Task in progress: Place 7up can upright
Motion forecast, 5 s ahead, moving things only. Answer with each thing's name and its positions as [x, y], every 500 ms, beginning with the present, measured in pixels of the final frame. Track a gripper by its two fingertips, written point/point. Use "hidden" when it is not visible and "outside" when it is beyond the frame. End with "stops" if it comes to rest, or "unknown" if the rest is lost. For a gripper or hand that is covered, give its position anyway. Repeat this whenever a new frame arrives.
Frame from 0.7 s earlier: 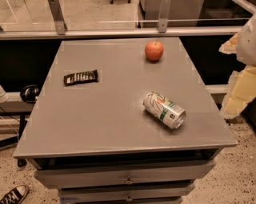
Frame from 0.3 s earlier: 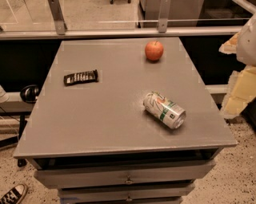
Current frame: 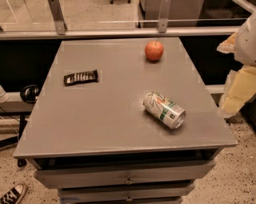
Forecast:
white and green 7up can: [164, 110] [164, 110] [164, 110] [164, 110] [164, 110] [164, 110] [165, 110] [167, 108] [169, 106] [166, 101] [159, 88]
robot gripper with yellow fingers: [224, 115]/[218, 49] [196, 113]/[197, 56] [176, 116]/[183, 64] [159, 120]/[172, 71] [143, 125]/[161, 78] [146, 124]/[163, 83] [148, 121]/[164, 87] [151, 117]/[164, 92] [153, 113]/[164, 94] [150, 106]/[160, 88] [144, 92]/[152, 75]

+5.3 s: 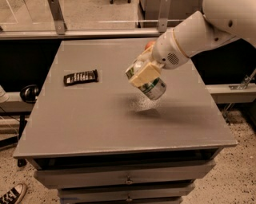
white and green 7up can: [146, 80] [122, 75] [107, 71] [105, 71] [97, 70] [92, 73] [91, 78] [93, 84] [95, 90] [98, 91] [101, 94]
robot gripper with yellow fingers: [132, 82]/[138, 65] [108, 76]/[114, 56] [91, 71]/[98, 48] [89, 70]/[97, 47] [81, 70]/[91, 45] [77, 72]/[88, 49] [76, 76]/[88, 55] [78, 82]/[91, 61] [81, 88]/[94, 68] [84, 94]/[101, 67] [86, 110]/[117, 63]

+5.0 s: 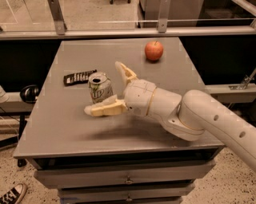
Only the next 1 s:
robot gripper with yellow fingers: [86, 110]/[117, 63] [96, 117]/[130, 63] [117, 122]/[148, 63]

